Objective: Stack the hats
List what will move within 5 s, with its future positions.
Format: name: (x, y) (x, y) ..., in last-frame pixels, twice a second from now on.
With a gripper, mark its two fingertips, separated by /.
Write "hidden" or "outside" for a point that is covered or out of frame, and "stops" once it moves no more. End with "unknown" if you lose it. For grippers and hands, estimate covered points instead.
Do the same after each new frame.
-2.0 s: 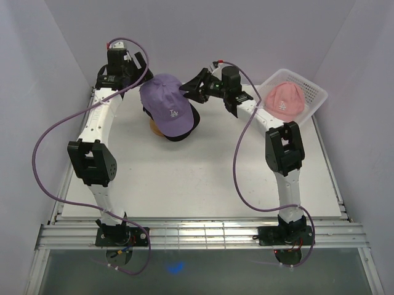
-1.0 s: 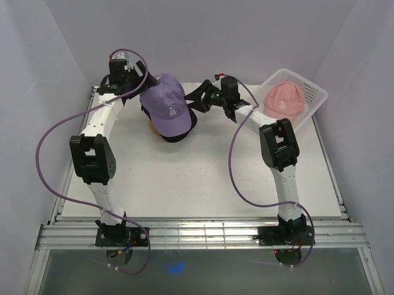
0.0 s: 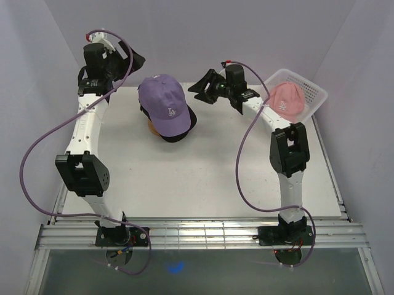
pink baseball cap: (284, 104) (284, 104) (284, 104) (284, 104) (283, 106) (283, 107) (286, 113) (287, 114) (288, 114) stops
white plastic basket: (286, 104) (286, 104) (286, 104) (286, 104) (286, 105) (286, 107) (290, 113) (291, 115) (292, 116) (292, 118) (292, 120)
robot's left gripper: (127, 68)/(144, 59) (141, 96)/(154, 86) (140, 100)/(153, 90) (134, 77)/(149, 68) (135, 76)/(149, 66) stops
robot's right gripper: (188, 90)/(194, 97) (175, 113)/(182, 118) (177, 122)/(184, 127) (184, 111)/(191, 117) (276, 83)/(283, 96) (268, 108)/(277, 125) (276, 125)/(286, 140) (278, 127)/(287, 142) (280, 126)/(288, 142) (282, 124)/(288, 141) (283, 129)/(288, 146)

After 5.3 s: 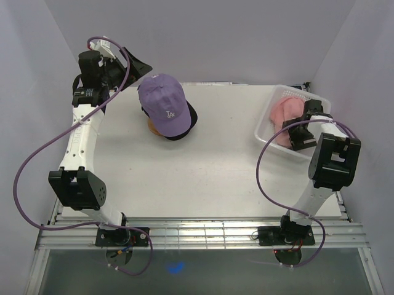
pink baseball cap: (289, 119) (291, 112) (292, 107) (293, 108) (294, 103) (294, 99) (293, 96) (292, 92) (294, 81) (300, 58) (264, 38)
white plastic basket: (292, 122) (292, 122) (293, 120) (293, 120) (293, 116) (293, 113) (293, 109) (294, 105) stops
robot's right gripper: (283, 132)/(288, 149) (284, 133)/(286, 140) (290, 122)/(292, 128) (294, 116)/(297, 129) (300, 111)/(301, 122) (295, 115)/(295, 122) (299, 107)/(297, 114) (299, 106)/(299, 107) (300, 95)/(300, 95) (313, 68)/(313, 69) (282, 53)/(282, 53)

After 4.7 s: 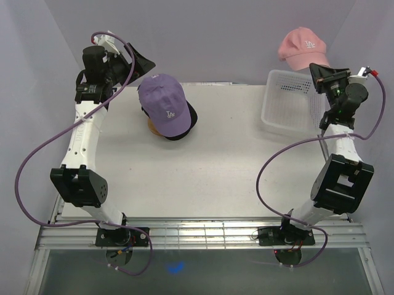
pink baseball cap: (303, 49) (239, 36) (181, 57) (162, 70) (160, 75) (159, 84) (165, 88) (167, 94) (166, 96) stops
robot's left gripper: (139, 73)/(154, 64) (140, 71)/(155, 61) (136, 67)/(151, 57) (137, 69)/(152, 59) (138, 71)/(153, 62) (138, 71)/(153, 62) (140, 73)/(156, 65) (144, 79)/(160, 70) (143, 78)/(159, 69) (143, 80)/(159, 71) (143, 84)/(159, 75)
robot's right gripper: (311, 64)/(311, 64) (249, 51)/(249, 51) (184, 68)/(184, 68) (179, 86)/(179, 86) (167, 75)/(167, 75) (175, 100)/(175, 101) (189, 107)/(189, 107) (192, 115)/(192, 115) (189, 119)/(189, 120) (187, 122)/(187, 122) (189, 136)/(190, 137)

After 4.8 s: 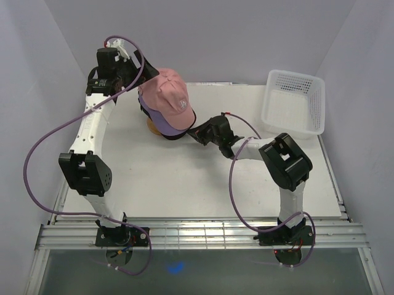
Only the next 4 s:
robot's left gripper: (142, 81)/(159, 72) (143, 88)/(159, 79) (140, 88)/(156, 79) (135, 83)/(151, 73) (135, 90)/(150, 80) (132, 90)/(147, 80) (128, 78)/(144, 67) (130, 86)/(149, 78) (133, 110)/(152, 104)
robot's right gripper: (188, 131)/(188, 131) (189, 131)/(189, 131) (191, 127)/(192, 129) (184, 107)/(191, 111) (171, 97)/(179, 101) (168, 102)/(177, 105) (174, 92)/(185, 95) (231, 101)/(250, 106) (241, 120)/(261, 123)

